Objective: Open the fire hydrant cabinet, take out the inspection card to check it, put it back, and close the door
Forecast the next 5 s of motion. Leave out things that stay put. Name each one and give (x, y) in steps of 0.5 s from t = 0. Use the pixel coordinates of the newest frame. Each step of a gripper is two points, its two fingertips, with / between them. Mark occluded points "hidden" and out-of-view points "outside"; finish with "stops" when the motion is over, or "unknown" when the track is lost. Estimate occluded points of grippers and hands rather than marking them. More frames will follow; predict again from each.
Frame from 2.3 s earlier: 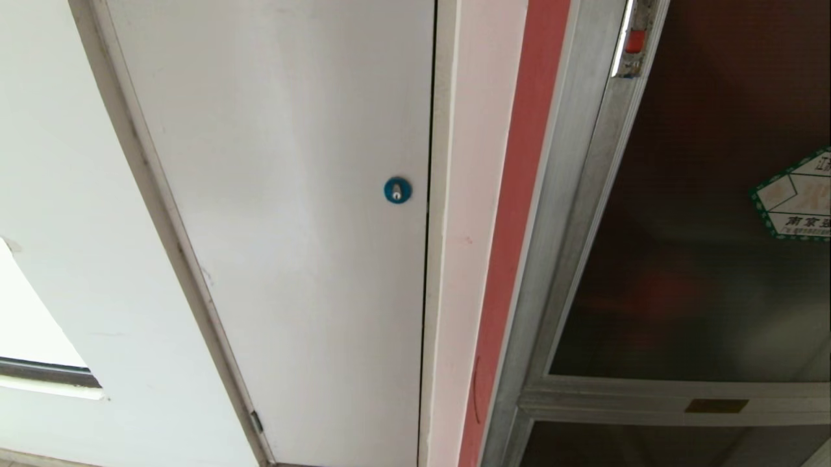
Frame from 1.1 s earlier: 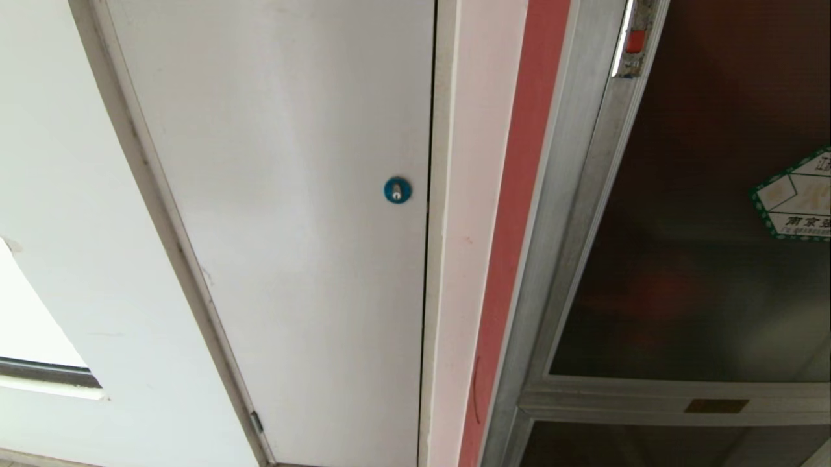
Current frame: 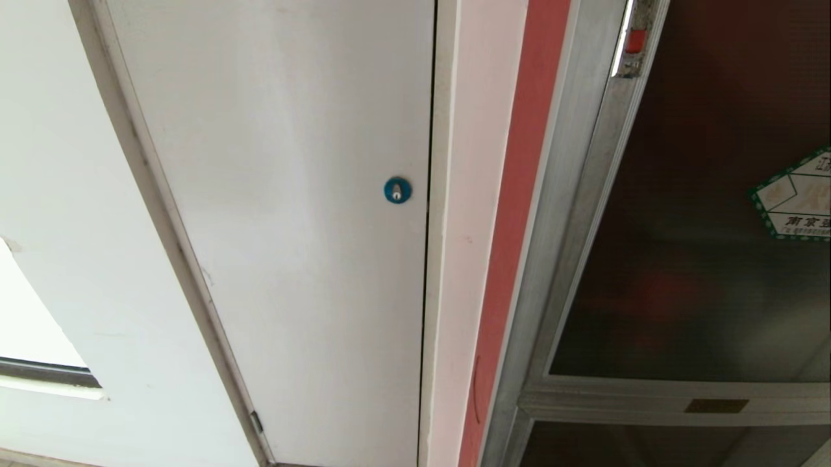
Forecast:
right gripper: outside outside outside outside outside outside outside (647, 8)/(649, 19) (639, 23)/(640, 34) (632, 29)/(633, 39) (625, 33)/(626, 43)

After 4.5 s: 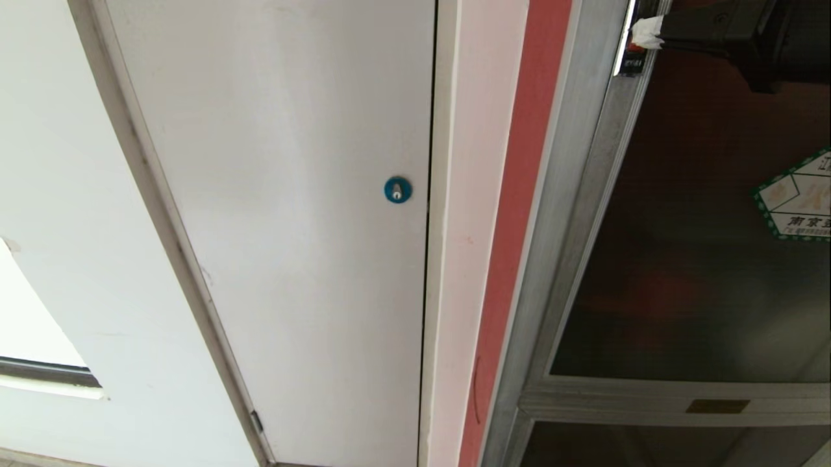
right gripper: (632, 29)/(634, 39) (625, 33)/(627, 43) (619, 38)/(621, 48) (615, 63)/(616, 73) (603, 119)/(605, 127) (629, 113)/(631, 120) (644, 89)/(652, 84) (631, 57)/(655, 44) (612, 26)/(652, 8) (606, 18)/(650, 6) (607, 10)/(651, 2)

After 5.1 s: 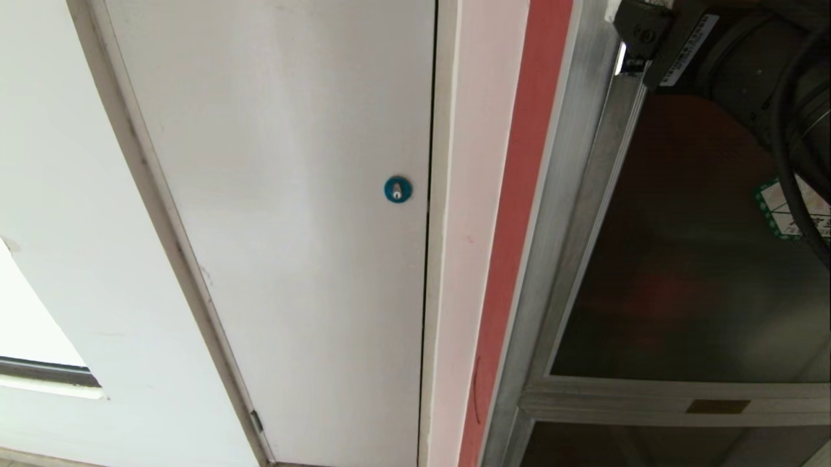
metal-framed glass cabinet door: (705, 208) (705, 208) (705, 208) (709, 212) (713, 219) (717, 225) stops
right gripper: (609, 8)/(652, 1) (637, 10)/(647, 6) (639, 10)/(647, 6) (646, 9)/(654, 5) (664, 8)/(672, 4) (680, 8)/(689, 4) (680, 13)/(705, 7) (662, 27)/(740, 23) (657, 46)/(763, 45) (691, 88)/(800, 84) outside

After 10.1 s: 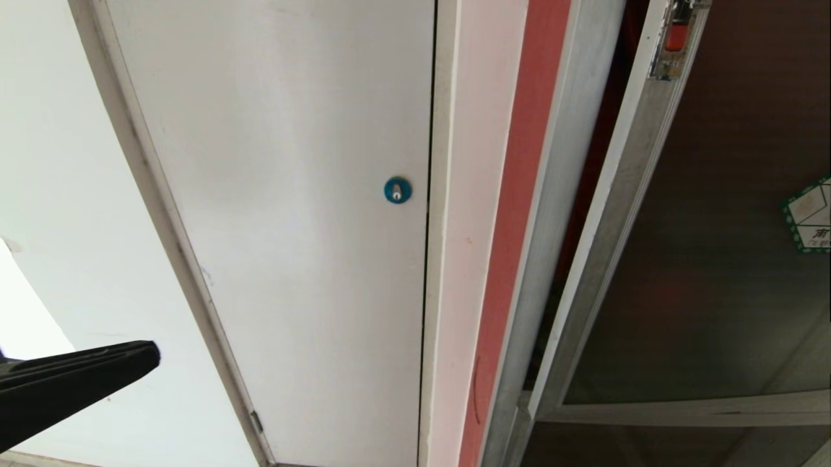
metal-framed glass cabinet door: (717, 227) (717, 227) (717, 227) (717, 227) (717, 227) (717, 227) (717, 227) (719, 229) (722, 232) (740, 286) (759, 340)
left gripper: (158, 355)/(154, 348) (320, 275)/(317, 269) (447, 243)/(445, 239) (512, 246)/(510, 242) (538, 269)/(535, 265) (554, 280)/(551, 276) (565, 279)/(563, 275) (573, 281)/(571, 277) (579, 284)/(576, 280) (624, 320)/(621, 316) (669, 356)/(665, 352)

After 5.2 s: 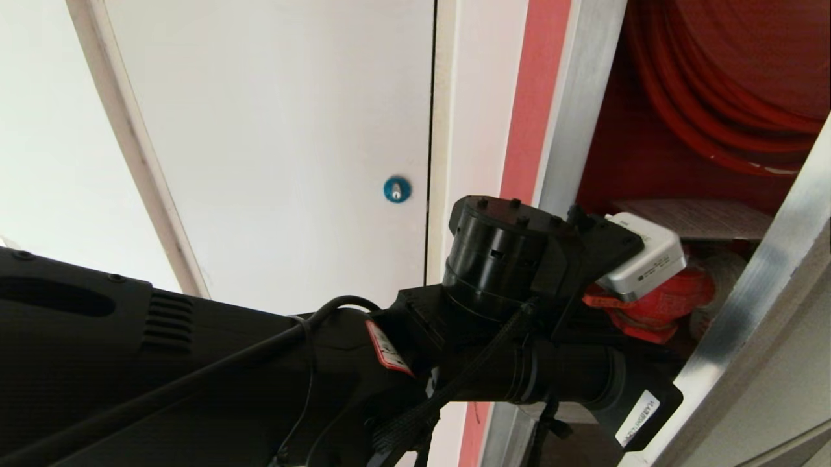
metal-framed glass cabinet door: (766, 362) (781, 392) (804, 436) hidden hidden hidden hidden hidden hidden hidden hidden
left gripper: (687, 371)/(683, 366) (720, 399)/(715, 393) (763, 436)/(758, 429) outside outside outside (426, 320)/(423, 315) (316, 311)/(314, 307) (200, 308)/(196, 304) (140, 320)/(135, 314) outside

